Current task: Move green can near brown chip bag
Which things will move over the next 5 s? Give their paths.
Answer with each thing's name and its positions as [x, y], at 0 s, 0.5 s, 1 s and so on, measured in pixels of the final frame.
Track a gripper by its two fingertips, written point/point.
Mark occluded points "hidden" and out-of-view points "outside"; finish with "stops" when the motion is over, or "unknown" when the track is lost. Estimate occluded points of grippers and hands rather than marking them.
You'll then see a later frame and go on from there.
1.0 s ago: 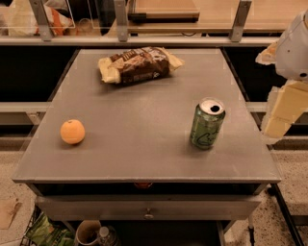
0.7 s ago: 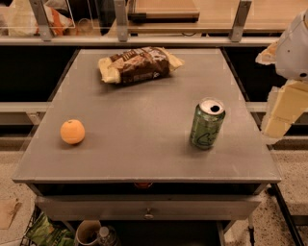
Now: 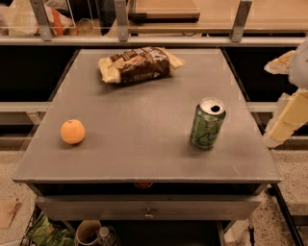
green soda can: [207, 123] [207, 123] [207, 123] [207, 123] [207, 123] [207, 123] [207, 123] [205, 123] [194, 110] [182, 86] [173, 67]
robot gripper: [268, 144]/[266, 68] [257, 152]/[263, 85] [241, 154]/[253, 94] [235, 152]/[247, 92] [225, 152]/[236, 92] [213, 151]/[223, 93] [200, 146]/[206, 99] [194, 136]/[205, 103] [182, 116]/[194, 90] [170, 91]/[183, 68] [161, 71]/[174, 51]

